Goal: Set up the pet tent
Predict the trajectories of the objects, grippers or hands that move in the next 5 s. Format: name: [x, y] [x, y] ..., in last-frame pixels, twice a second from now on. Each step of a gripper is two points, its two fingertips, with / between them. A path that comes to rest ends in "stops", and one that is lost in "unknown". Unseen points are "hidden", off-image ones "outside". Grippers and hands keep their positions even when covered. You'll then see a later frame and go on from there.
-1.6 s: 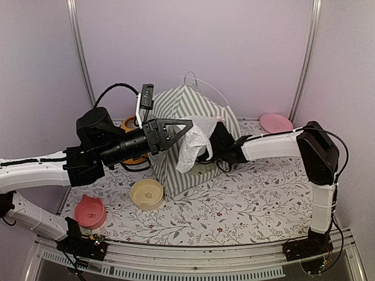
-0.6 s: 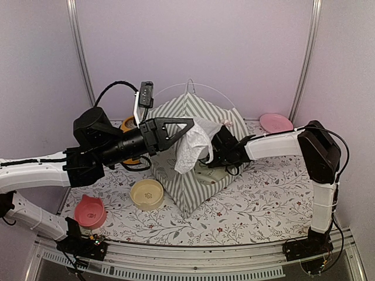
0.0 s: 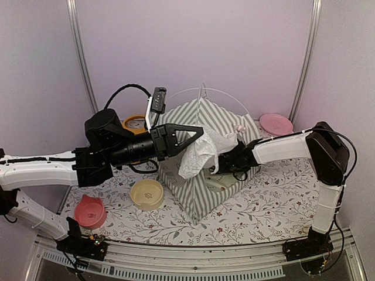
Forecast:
striped pet tent with lace curtain: [206, 153] [210, 160] [214, 167] [216, 168] [213, 160] [211, 151] stops
pale green patterned cushion: [209, 176] [213, 183] [217, 190] [218, 191] [214, 180] [211, 171] stops
robot's left gripper: [203, 131]/[203, 131] [201, 130]/[201, 130] [201, 134]/[201, 134] [211, 140]/[211, 140] [197, 113]/[197, 113] [198, 113]/[198, 113] [195, 122]/[195, 122] [204, 140]/[204, 140] [206, 150]/[206, 150] [208, 172]/[208, 172] [206, 199]/[210, 206]
robot's right gripper: [217, 166]/[233, 165] [211, 168]/[227, 166] [197, 178]/[212, 176] [192, 191]/[207, 189] [196, 191]/[213, 188] [193, 184]/[209, 181] [192, 182]/[206, 179] [197, 190]/[211, 188] [209, 206]/[223, 204] [221, 205]/[235, 203] [224, 177]/[239, 176]

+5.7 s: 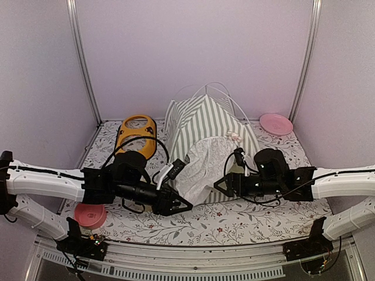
striped pet tent with lace curtain: [211, 151] [211, 151] [211, 151] [211, 151] [212, 152] [213, 154] [214, 156] [214, 154] [212, 135] [209, 117] [208, 121]
robot's left gripper: [188, 203]/[192, 208] [190, 220]/[194, 225] [185, 219]/[191, 224] [183, 208]/[194, 214] [190, 209]/[193, 210] [191, 205]/[191, 205] [167, 180]/[171, 181] [166, 178]/[171, 179] [173, 155]/[175, 155] [175, 133]/[177, 133] [164, 136]/[172, 136]
robot's right gripper: [214, 186]/[228, 186] [206, 210]/[219, 207] [211, 206]/[224, 206] [216, 203]/[227, 203] [230, 198]/[230, 198] [231, 230]/[240, 228] [234, 197]/[249, 196] [260, 178]/[267, 179] [260, 159]/[261, 159] [254, 136]/[256, 137] [251, 129]/[260, 131]

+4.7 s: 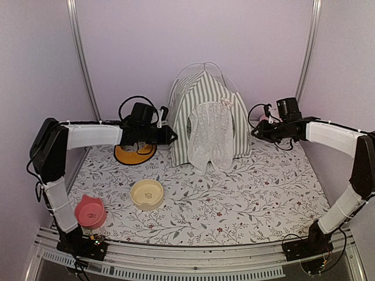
striped pet tent with lace curtain: [209, 121] [208, 121] [208, 121] [208, 121] [208, 121] [208, 121] [208, 121] [208, 121] [213, 124] [230, 129] [231, 130]
yellow double bowl stand: [136, 140] [136, 140] [136, 140] [136, 140] [136, 140] [136, 138] [131, 134] [122, 117] [139, 126] [176, 157] [143, 137]
robot's left gripper: [172, 137]/[176, 137] [154, 134]/[166, 132] [127, 136]/[140, 126] [132, 139]/[140, 126] [136, 136]/[139, 125] [138, 133]/[139, 128] [134, 132]/[134, 130] [125, 108]/[126, 107] [143, 124]/[144, 123] [186, 161]/[187, 161] [150, 136]/[151, 136]
robot's right gripper: [252, 133]/[257, 135] [249, 124]/[263, 129] [253, 110]/[269, 115] [257, 109]/[272, 114] [261, 106]/[276, 111] [263, 110]/[277, 115] [261, 111]/[276, 117] [258, 110]/[272, 115] [259, 101]/[273, 105] [261, 104]/[275, 108] [247, 149]/[259, 148]

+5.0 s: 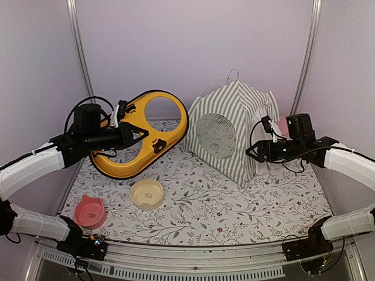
striped pet tent with lace curtain: [231, 130] [226, 123] [212, 119] [209, 121] stops
yellow double bowl stand: [139, 135] [131, 127] [128, 121] [134, 121] [157, 135] [195, 174] [215, 194] [212, 194] [209, 192] [212, 194] [217, 196]
robot's left gripper: [147, 134]/[148, 134] [138, 127]/[139, 126] [133, 121]/[134, 121] [135, 124]/[136, 123] [160, 131]/[161, 131] [206, 188]/[207, 188] [222, 194]/[225, 193] [213, 190]/[226, 190] [206, 189]/[219, 193] [211, 190]/[223, 195] [202, 186]/[217, 192]
robot's right gripper: [246, 152]/[258, 151] [223, 147]/[223, 147] [181, 126]/[187, 127] [177, 124]/[189, 126] [213, 123]/[230, 126] [258, 117]/[277, 122] [257, 129]/[276, 132] [253, 135]/[271, 137] [247, 170]/[253, 170] [238, 188]/[238, 188] [244, 191]/[244, 191]

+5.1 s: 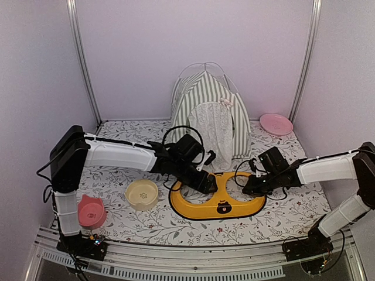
cream pet bowl: [142, 194] [142, 194] [142, 194] [143, 194] [149, 187] [163, 169] [214, 166] [240, 179] [243, 181] [243, 187] [242, 188]
robot's left gripper: [202, 184]/[216, 190] [159, 171]/[176, 172] [122, 193]/[138, 187] [122, 194]/[132, 190] [127, 194]/[129, 193] [144, 166]/[146, 166] [199, 157]/[201, 157] [230, 167]/[231, 168] [234, 170]/[235, 171] [233, 174]/[236, 177] [230, 168]/[239, 174]
robot's right gripper: [243, 191]/[245, 191] [237, 162]/[254, 165] [240, 145]/[258, 148] [241, 139]/[259, 143] [243, 137]/[261, 139] [248, 127]/[266, 130] [267, 112]/[285, 117] [271, 112]/[289, 117] [268, 114]/[287, 119] [266, 115]/[284, 120] [264, 116]/[283, 121]

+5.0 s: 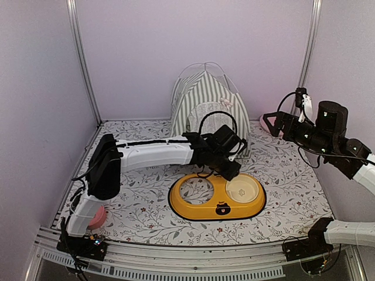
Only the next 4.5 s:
pink cat-ear bowl: [90, 212] [90, 212] [90, 213] [88, 214] [87, 214] [86, 214] [87, 213] [94, 205] [120, 193] [161, 184]
robot's left gripper: [228, 167]/[237, 174] [170, 163]/[183, 166] [111, 191]/[124, 186] [99, 197]/[110, 190] [101, 187]/[113, 179] [92, 196]/[104, 186] [92, 203]/[102, 196] [100, 199]/[101, 198] [133, 177]/[134, 176] [178, 173]/[180, 173]
robot's right gripper: [264, 117]/[282, 121] [256, 128]/[275, 131] [248, 132]/[266, 134] [248, 133]/[266, 135] [249, 133]/[267, 135] [248, 133]/[266, 136] [249, 134]/[267, 136] stops

